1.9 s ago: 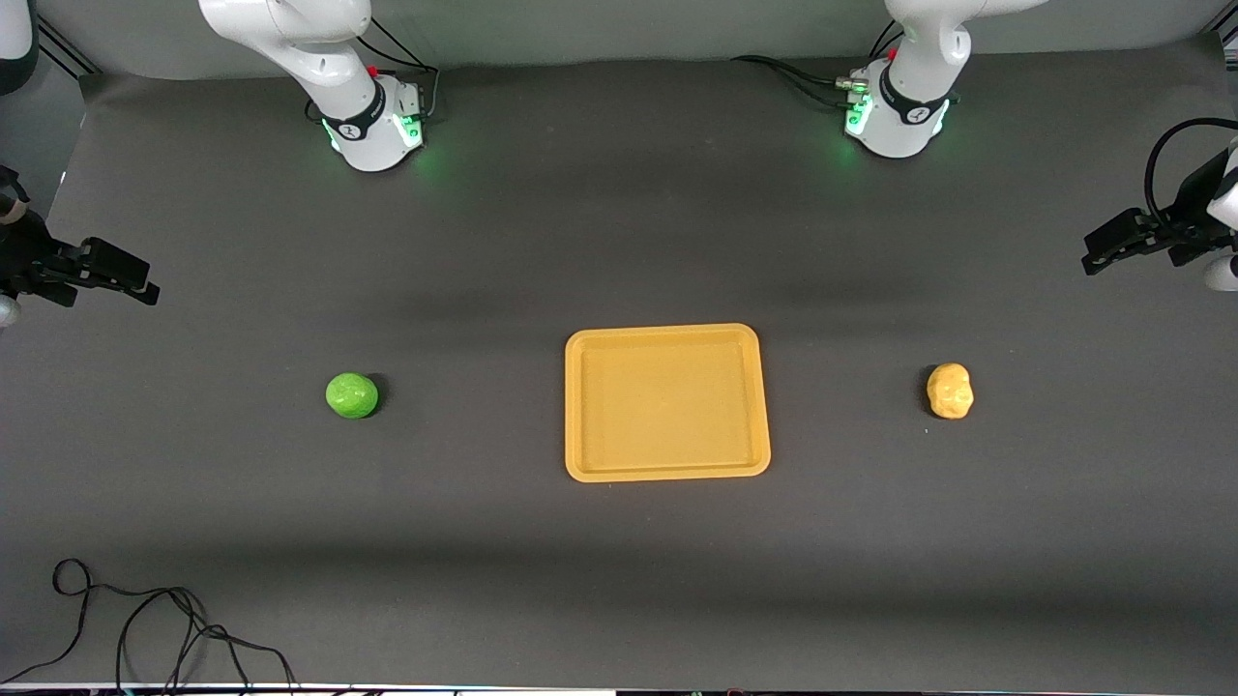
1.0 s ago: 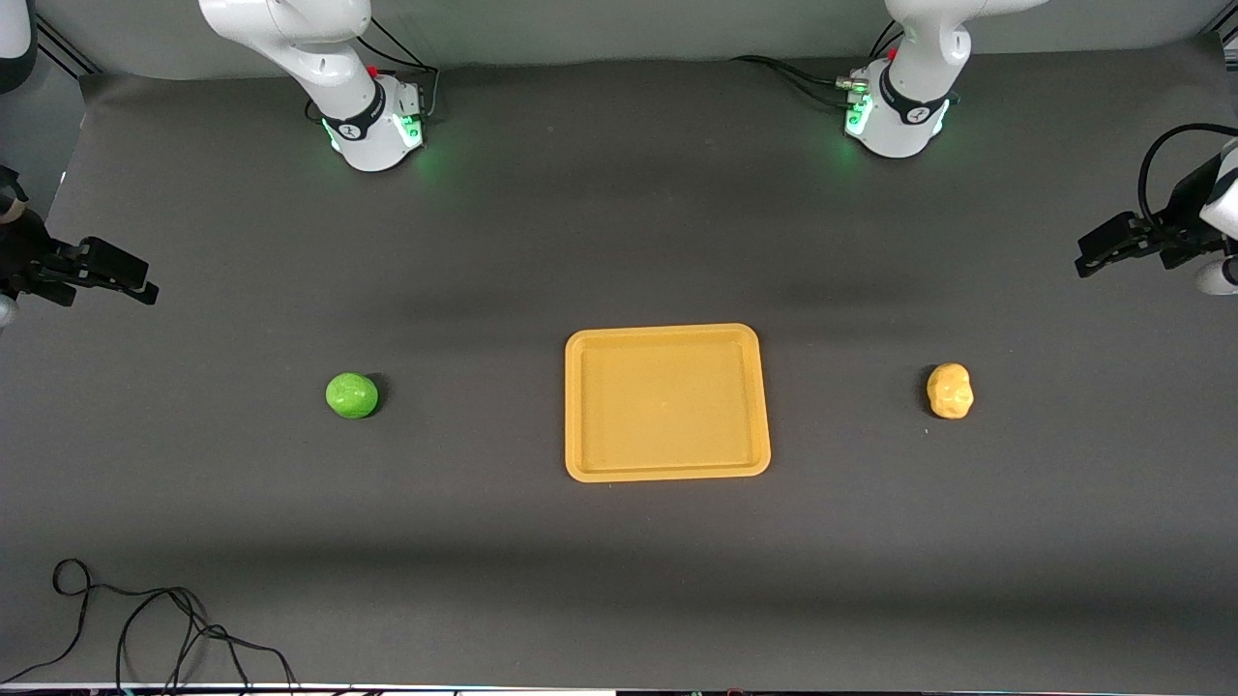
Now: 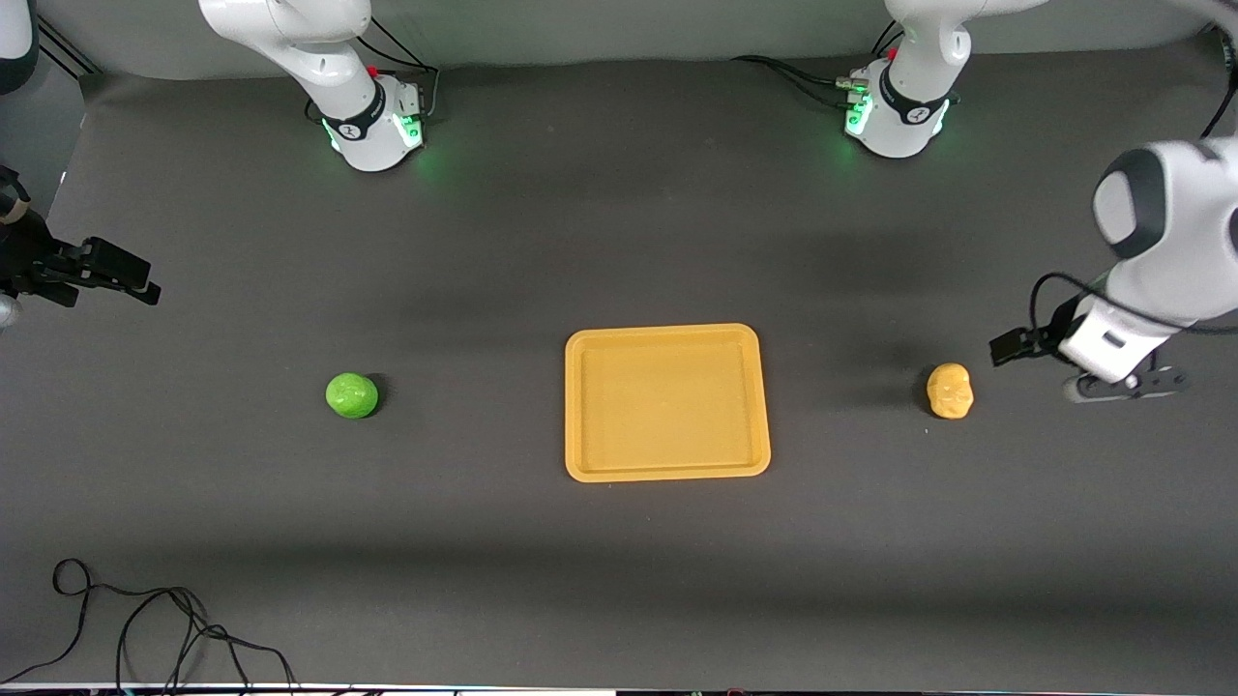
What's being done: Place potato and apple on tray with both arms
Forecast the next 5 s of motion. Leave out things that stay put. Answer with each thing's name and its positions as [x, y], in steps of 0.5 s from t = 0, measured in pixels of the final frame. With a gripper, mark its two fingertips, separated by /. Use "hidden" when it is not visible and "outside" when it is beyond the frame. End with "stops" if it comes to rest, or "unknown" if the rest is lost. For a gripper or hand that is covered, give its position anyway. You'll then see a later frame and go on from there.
green apple: [350, 394] [350, 394] [350, 394] [350, 394] [350, 394] [350, 394] [350, 394] [349, 397] [336, 394] [377, 389] [432, 384]
yellow potato: [950, 391] [950, 391] [950, 391] [943, 387] [906, 365] [869, 343] [799, 363] hidden hidden hidden hidden
robot's left gripper: [998, 360]/[1059, 354] [952, 386]/[1005, 380] [921, 391]/[970, 386] [928, 395]/[962, 391] [940, 380]/[977, 376] [865, 339]/[905, 328] [770, 366]/[804, 350] [737, 400]/[768, 382] [718, 403]/[748, 386] [716, 406]/[747, 389] [711, 412]/[750, 389]
robot's right gripper: [79, 299]/[154, 298] [98, 317]/[172, 312] [154, 347]/[223, 340] [203, 375]/[265, 369] [260, 386]/[316, 378] [288, 389]/[340, 384] [319, 402]/[367, 398] [326, 403]/[365, 401] [311, 401]/[353, 397] [355, 397]/[402, 394] [374, 388]/[420, 388]

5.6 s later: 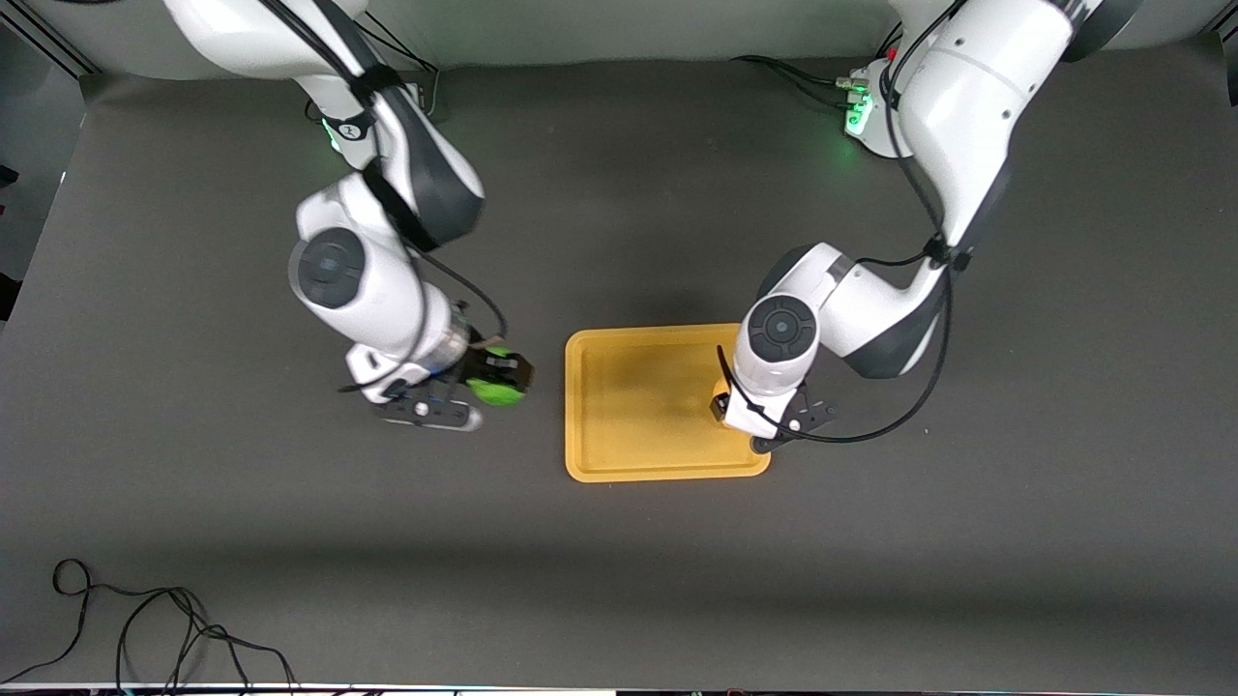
green apple: [497, 377] [572, 384] [648, 391] [659, 398] stops
robot's left gripper: [733, 410]/[781, 385] [827, 390]/[890, 376] [972, 367]/[1047, 361] [1056, 305]/[1138, 301] [1074, 273]/[1159, 268] [1077, 268]/[1163, 264] stops
robot's right gripper: [473, 381]/[519, 386] [586, 403]/[631, 405] [645, 394]/[687, 393] [632, 403]/[674, 403] [630, 403]/[671, 403] [626, 404]/[677, 404] [596, 419]/[653, 424] [436, 413]/[500, 423] [288, 364]/[355, 376] [106, 285]/[181, 292] [71, 236]/[150, 239]

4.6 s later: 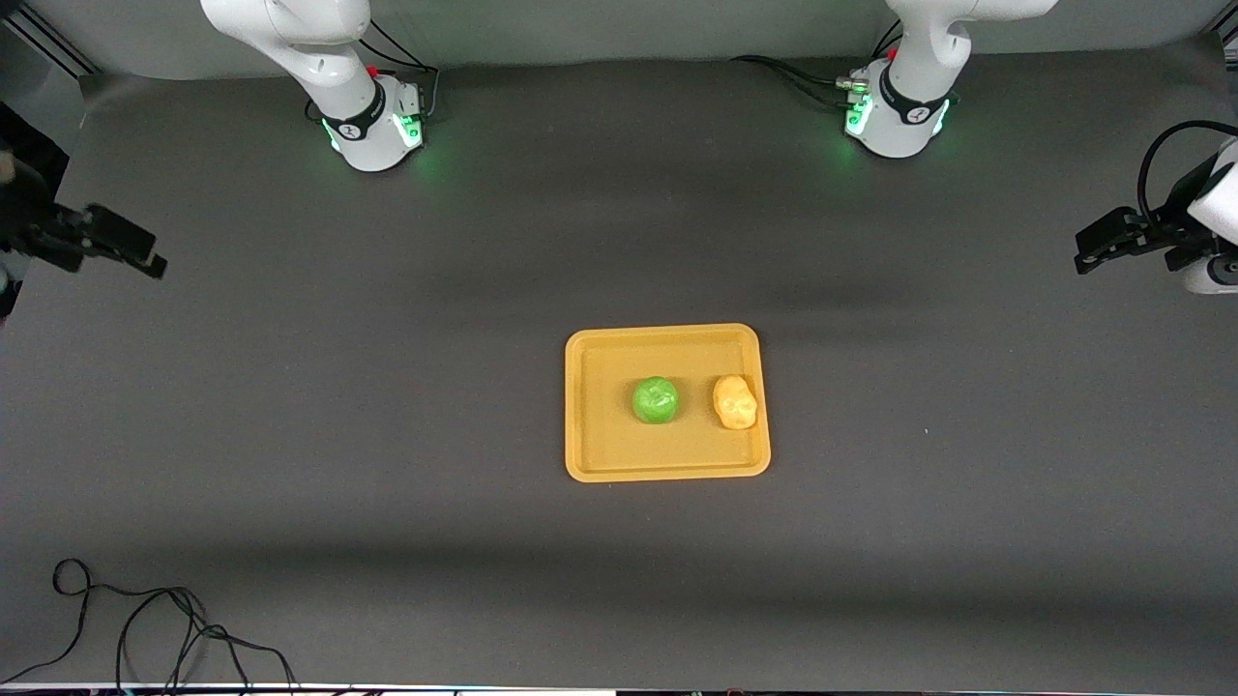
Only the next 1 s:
robot's right gripper: [86, 267]/[162, 273] [74, 240]/[152, 242] [56, 248]/[129, 253]

